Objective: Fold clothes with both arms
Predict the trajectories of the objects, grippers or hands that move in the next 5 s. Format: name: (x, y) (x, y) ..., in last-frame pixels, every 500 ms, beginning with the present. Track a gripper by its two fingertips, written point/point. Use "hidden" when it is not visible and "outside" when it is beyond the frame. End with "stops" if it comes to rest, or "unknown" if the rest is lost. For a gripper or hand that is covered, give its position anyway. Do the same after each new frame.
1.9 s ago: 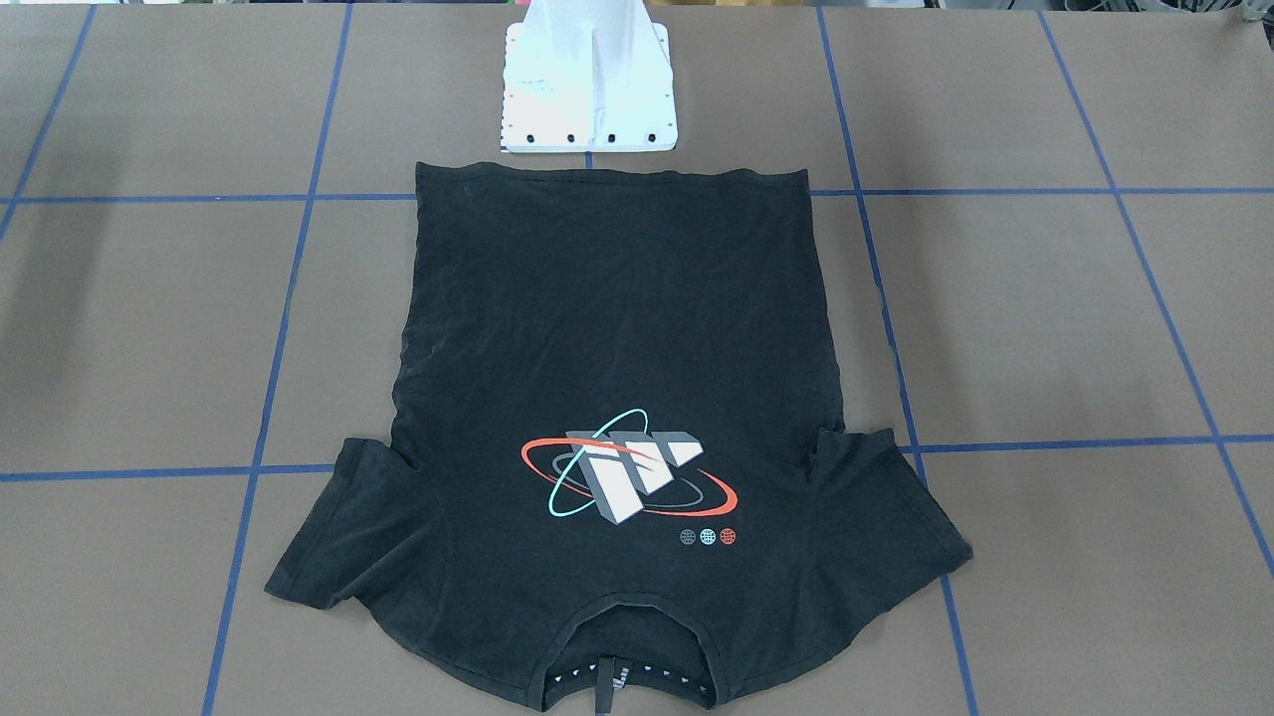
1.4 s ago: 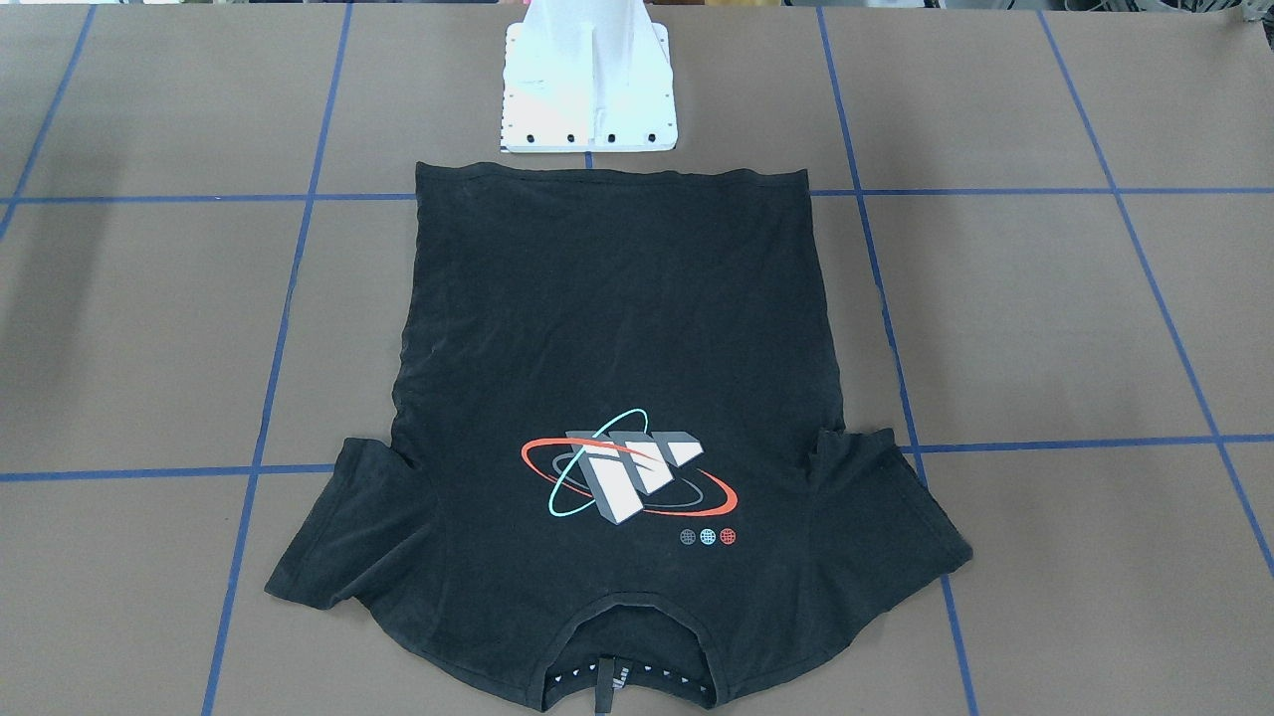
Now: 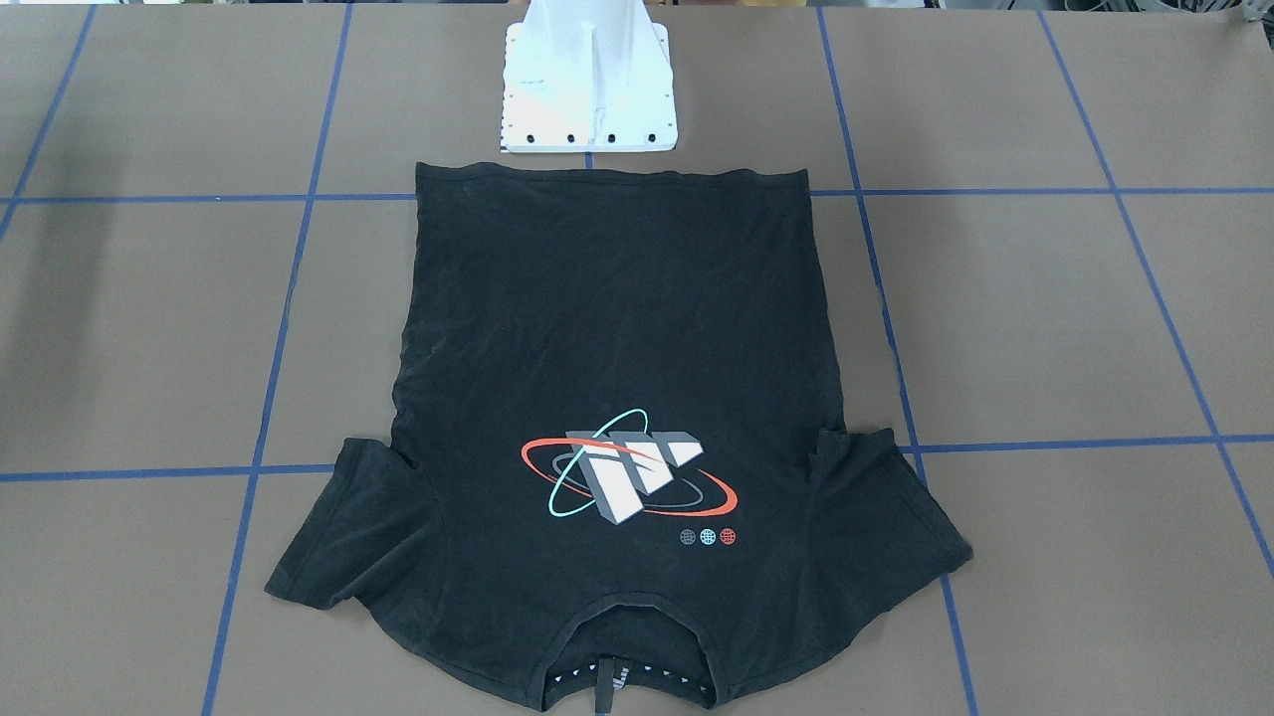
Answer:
robot's left gripper: outside outside (1248, 346)/(1153, 299) (1171, 355)/(1084, 307) (1156, 357)/(1071, 308) (1152, 361)/(1067, 313) stops
robot's right gripper: outside outside outside (111, 491)/(20, 510) (253, 577)/(176, 586) (312, 594)/(244, 600) (314, 594)/(253, 600) (310, 598)/(273, 602) (284, 588)/(280, 588) (303, 583)/(302, 583) (387, 578)/(385, 578)

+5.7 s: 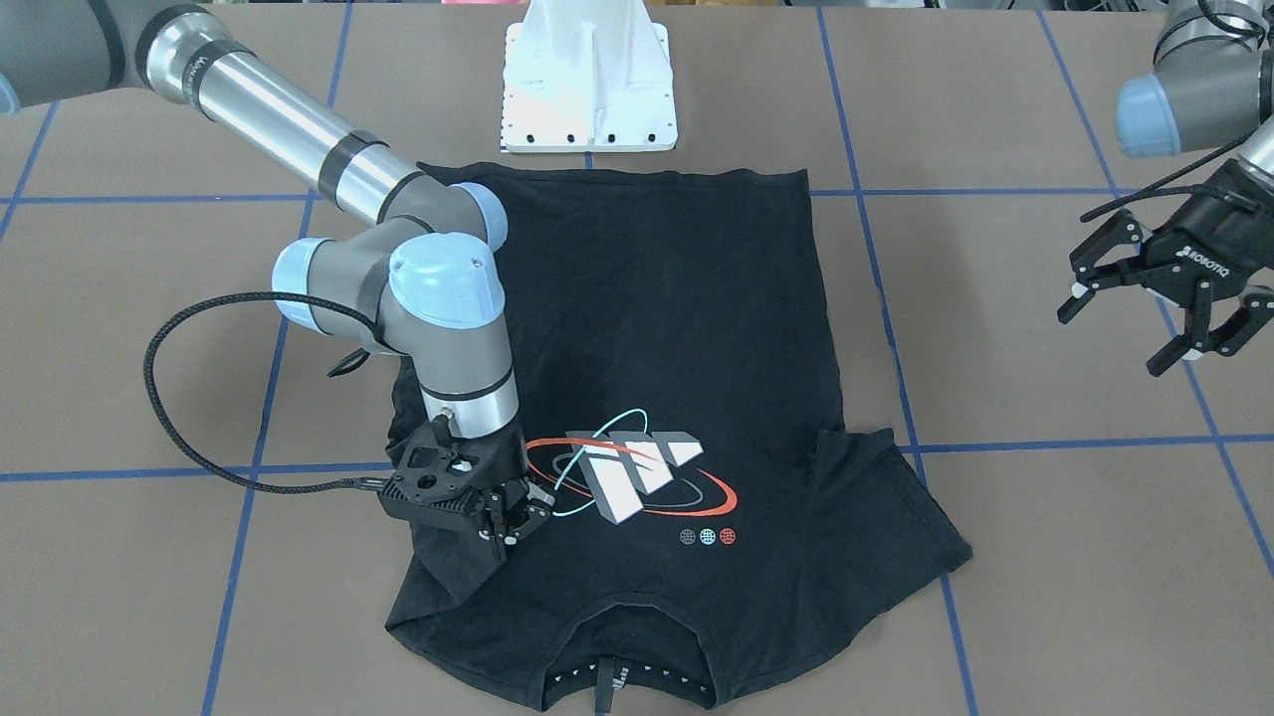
robot's left gripper: (1146, 370)/(1062, 322) (1146, 371)/(1062, 323) (1137, 417)/(1052, 373) (1095, 503)/(1010, 477) (1042, 564)/(963, 549) (1008, 572)/(937, 562) (992, 567)/(937, 559) (986, 567)/(946, 561) (964, 565)/(964, 565) (938, 559)/(938, 559) (846, 559)/(846, 559)
robot's right gripper: (504, 553)/(502, 552) (524, 568)/(523, 568) (539, 581)/(489, 568) (475, 539)/(387, 527) (271, 449)/(178, 453) (220, 426)/(126, 433) stops

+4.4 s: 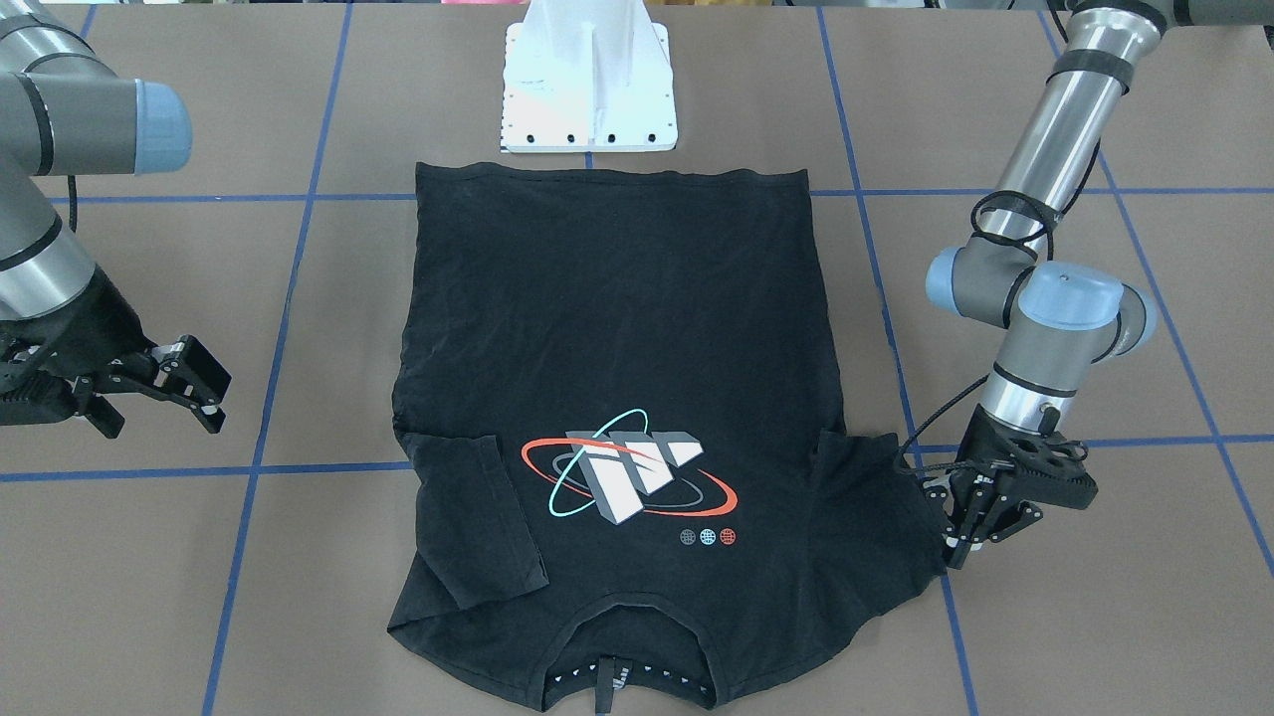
robot's left gripper: (949, 563)/(949, 563) (885, 561)/(885, 561) (734, 529)/(734, 529) (689, 513)/(684, 513) (740, 507)/(678, 496) (831, 395)/(758, 370) (869, 282)/(804, 252) (846, 232)/(788, 212) (827, 199)/(773, 184) (815, 183)/(768, 170) (815, 180)/(777, 170)
robot's right gripper: (218, 427)/(124, 432) (217, 427)/(123, 432) (216, 428)/(122, 433) (217, 430)/(123, 434) (230, 422)/(140, 424) (307, 341)/(226, 340) (375, 228)/(303, 229) (381, 175)/(312, 175) (392, 161)/(325, 162) stops

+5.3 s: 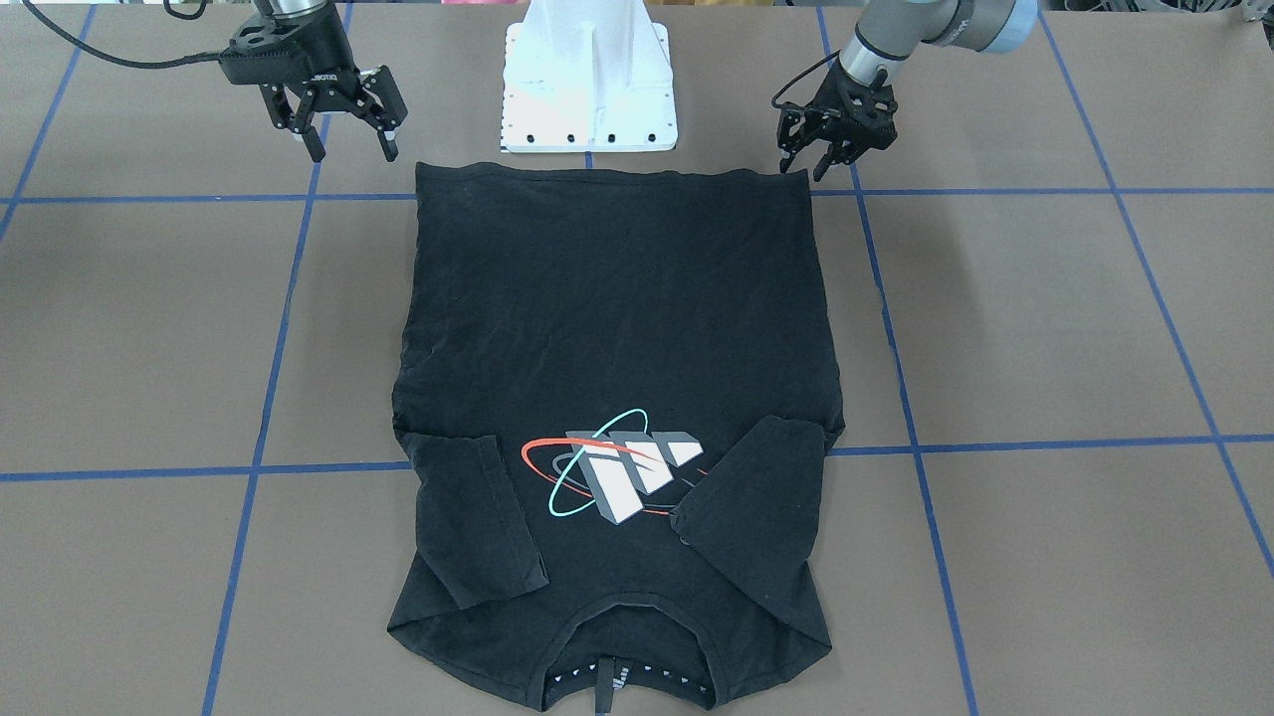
robot's left gripper: (814, 180)/(780, 171) (807, 179)/(784, 173) (807, 179)/(784, 173) (806, 179)/(786, 174) (803, 179)/(789, 175) (799, 178)/(795, 177) (795, 176)/(794, 176) stops
robot's right gripper: (392, 161)/(325, 162) (392, 161)/(325, 162) (392, 161)/(325, 162) (392, 161)/(325, 162) (391, 161)/(325, 162) (393, 161)/(326, 162) (403, 168)/(337, 169) (426, 161)/(364, 161) (437, 167)/(385, 168) (442, 164)/(398, 165) (441, 168)/(406, 169)

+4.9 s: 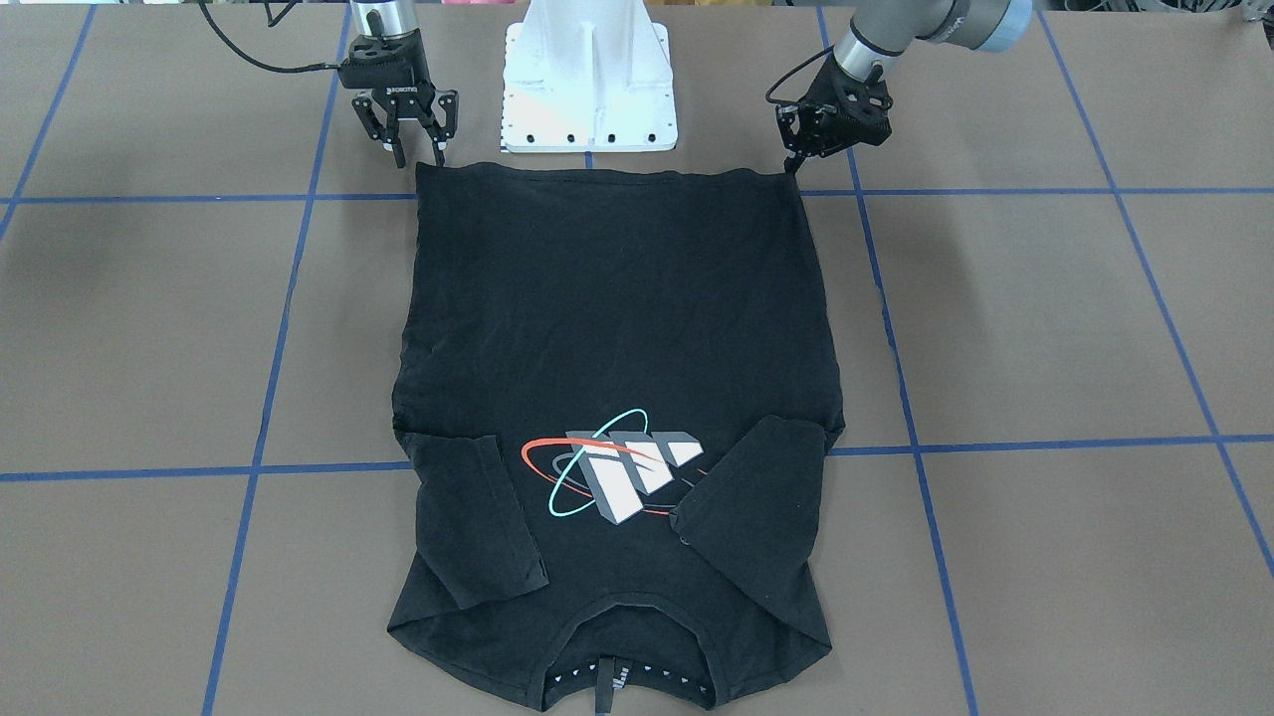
black printed T-shirt: (617, 432) (617, 432) (617, 431) (616, 427) (616, 422) (614, 386) (612, 294) (611, 298) (611, 338) (611, 378) (612, 388)
robot's left gripper: (788, 172)/(787, 172) (787, 171)/(786, 171) (787, 170)/(786, 170) (786, 170)/(785, 169) (782, 155)/(781, 155) (782, 83)/(781, 83) outside (785, 47)/(784, 46) (798, 180)/(797, 180) (836, 264)/(834, 264) (837, 336)/(836, 336)
robot's right gripper: (442, 167)/(405, 168) (443, 169)/(417, 169) (437, 174)/(414, 174) (426, 178)/(423, 178) (430, 171)/(428, 171) (418, 109)/(417, 110) (411, 9)/(409, 10) (407, 29)/(406, 30) (411, 134)/(409, 134) (375, 193)/(374, 193) (390, 273)/(388, 273)

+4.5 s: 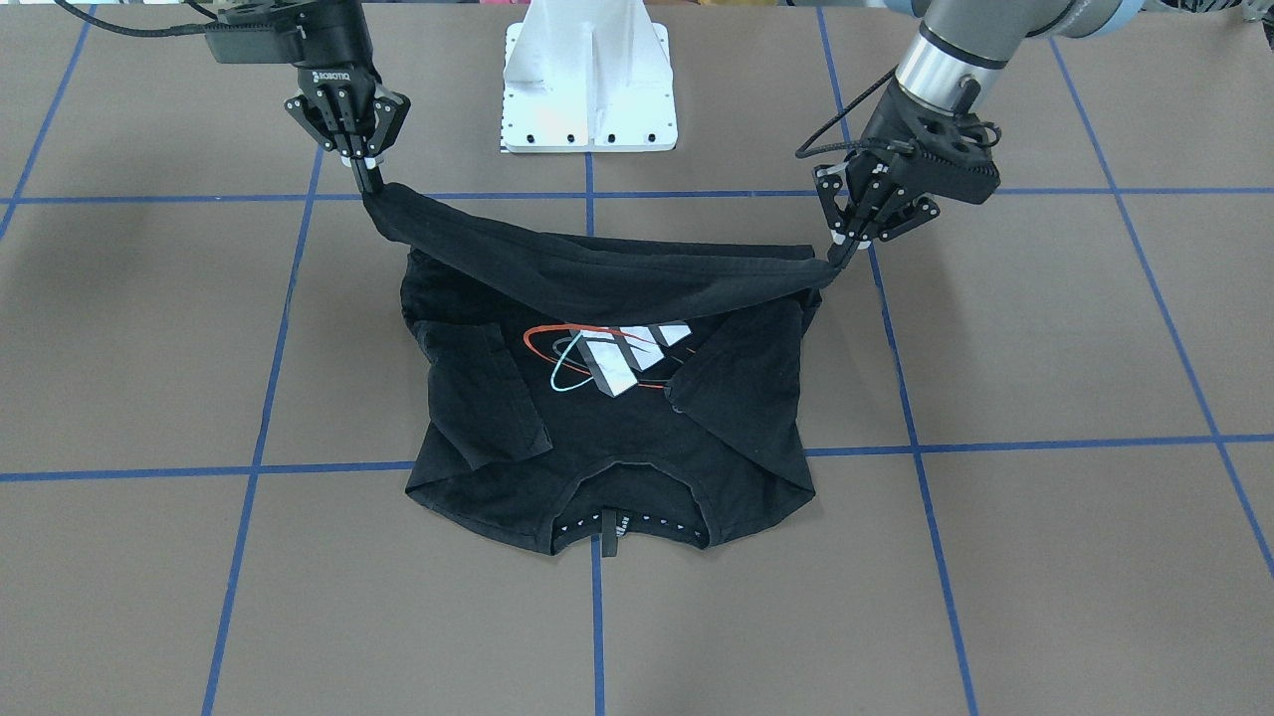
black printed T-shirt: (611, 378) (612, 388) (614, 396) (615, 402) (615, 408) (616, 414) stops
robot's left gripper: (836, 264)/(834, 264) (837, 337)/(836, 337) (850, 405)/(849, 405) (865, 447)/(863, 446) (876, 504)/(874, 504) (878, 525)/(877, 525) (876, 528)/(874, 528) (890, 520)/(834, 506) (924, 413)/(850, 386) (888, 341)/(825, 315) (853, 319)/(798, 299)
robot's right gripper: (375, 194)/(374, 193) (390, 273)/(388, 273) (388, 358)/(386, 358) (363, 408)/(361, 407) (368, 474)/(366, 473) (355, 493)/(353, 493) (347, 499)/(343, 498) (371, 495)/(316, 481) (377, 463)/(294, 450) (377, 444)/(295, 433) (377, 443)/(295, 432)

